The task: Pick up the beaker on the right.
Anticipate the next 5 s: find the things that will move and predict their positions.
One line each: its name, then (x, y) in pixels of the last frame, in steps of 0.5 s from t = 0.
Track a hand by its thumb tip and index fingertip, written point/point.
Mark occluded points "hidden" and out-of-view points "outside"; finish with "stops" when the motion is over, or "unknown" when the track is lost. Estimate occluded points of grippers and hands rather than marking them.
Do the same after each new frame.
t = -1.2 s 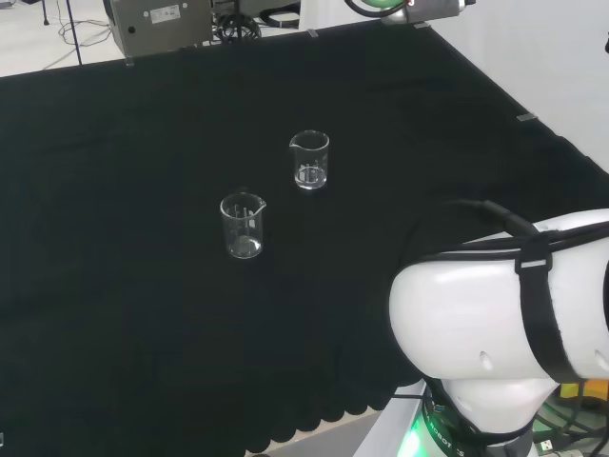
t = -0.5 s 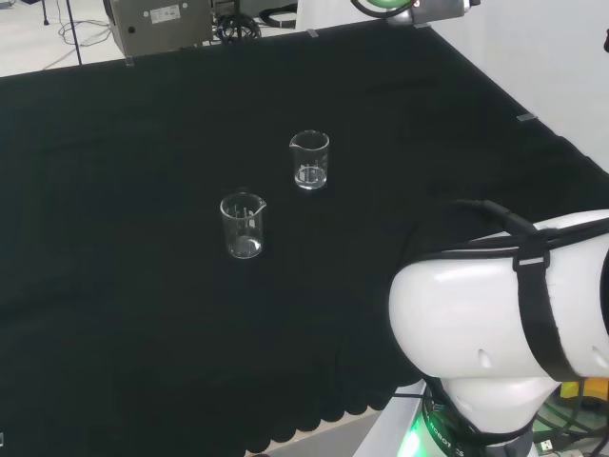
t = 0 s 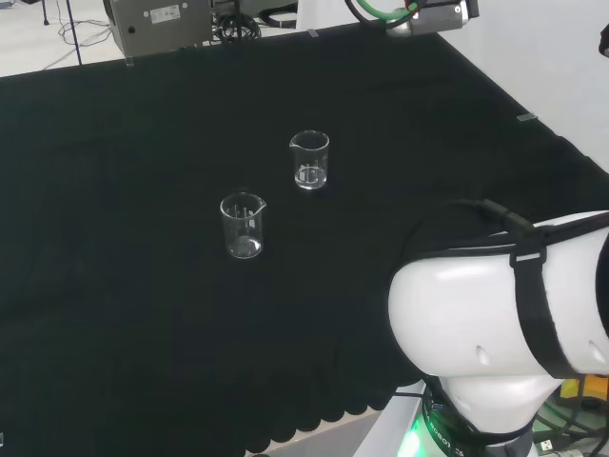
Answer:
five-fingered robot hand: outside (309, 21)/(318, 0) (314, 54)/(329, 9) (326, 80)/(339, 32) (322, 85)/(329, 38) (314, 86)/(315, 39) (303, 140)/(307, 95) (309, 147)/(307, 107) (312, 154)/(306, 117) (310, 160)/(304, 121) (307, 163)/(302, 124)

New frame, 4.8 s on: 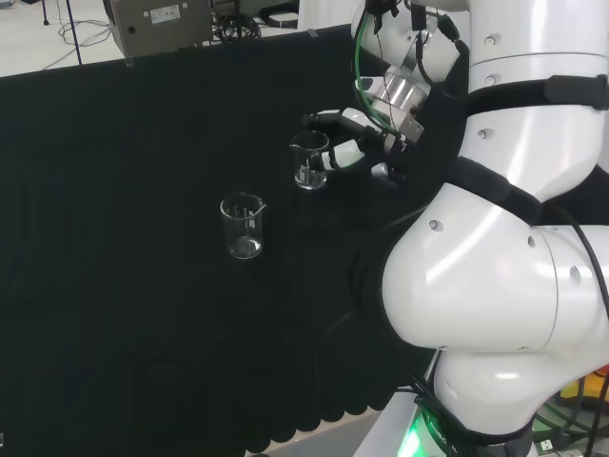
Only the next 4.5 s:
clear glass beaker: (310, 160) (310, 160) (312, 163) (312, 163) (312, 163) (312, 163) (314, 165) (318, 159) (327, 137) (327, 122)
five-fingered robot hand: (309, 163)/(304, 122) (304, 162)/(299, 127) (302, 165)/(298, 131) (302, 165)/(297, 131) (299, 167)/(296, 134) (297, 169)/(296, 138) (297, 169)/(299, 143) (295, 162)/(300, 137) (301, 140)/(308, 112) (299, 127)/(306, 96)

